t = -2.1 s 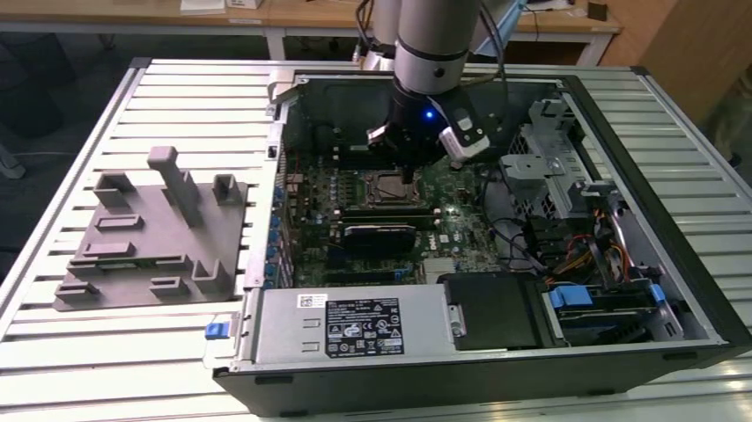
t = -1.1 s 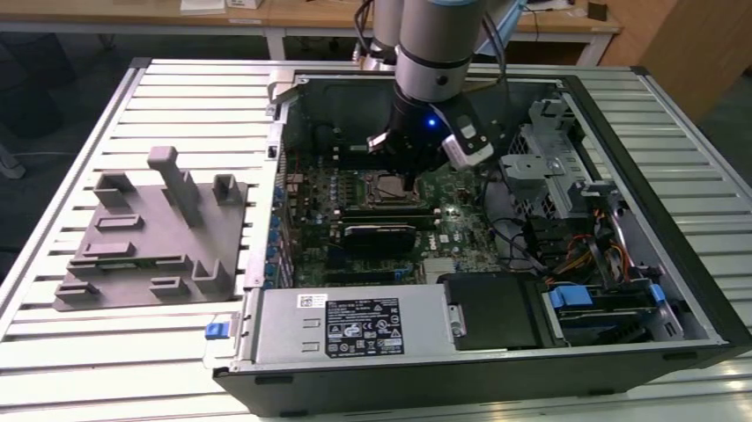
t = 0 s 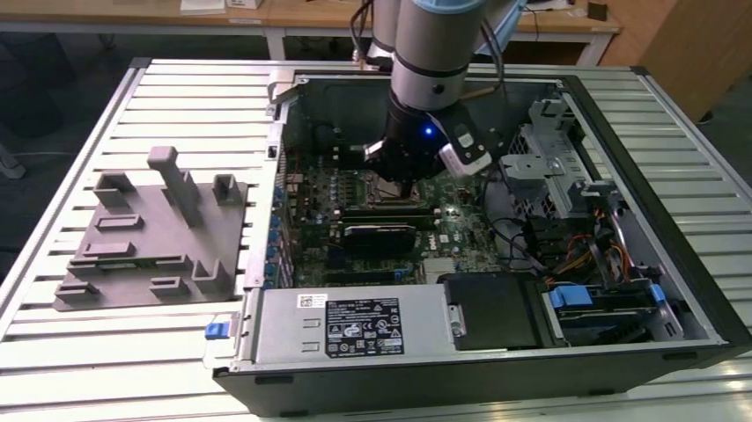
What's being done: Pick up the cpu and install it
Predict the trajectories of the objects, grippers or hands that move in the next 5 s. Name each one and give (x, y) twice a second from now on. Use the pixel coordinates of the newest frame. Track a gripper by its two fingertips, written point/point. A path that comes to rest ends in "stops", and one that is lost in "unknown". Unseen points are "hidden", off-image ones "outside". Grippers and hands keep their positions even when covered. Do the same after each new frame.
gripper: (403, 198)/(402, 198) (396, 199)/(396, 199) (394, 201)/(393, 201) (392, 204)/(392, 205) (391, 206)/(391, 206) (388, 209)/(387, 209) (383, 209)/(382, 209) (380, 209)/(380, 209) stops

